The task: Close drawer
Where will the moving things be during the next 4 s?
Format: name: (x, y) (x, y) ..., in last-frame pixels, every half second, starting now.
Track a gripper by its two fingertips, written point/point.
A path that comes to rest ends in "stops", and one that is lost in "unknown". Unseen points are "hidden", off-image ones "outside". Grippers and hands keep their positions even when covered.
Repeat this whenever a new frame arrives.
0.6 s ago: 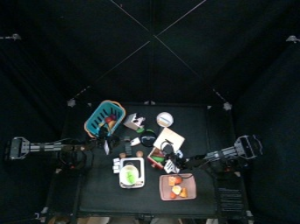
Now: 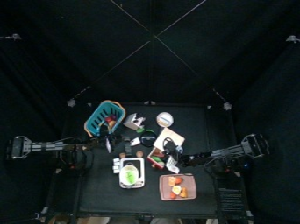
red-fronted wooden drawer: (160, 156) (160, 156) (160, 156) (160, 156) (160, 156) (160, 156) (160, 156) (163, 152) (167, 147)
left gripper: (123, 139)/(122, 137) (128, 149)/(128, 148) (133, 157)/(133, 156) (140, 161)/(140, 159) (146, 162)/(146, 161) (150, 163)/(150, 162) (153, 164)/(153, 162) (157, 161)/(157, 160) (162, 155)/(162, 154)
right gripper: (160, 160)/(162, 152) (163, 153)/(164, 144) (166, 145)/(167, 139) (171, 139)/(172, 137) (177, 138)/(178, 136) stops

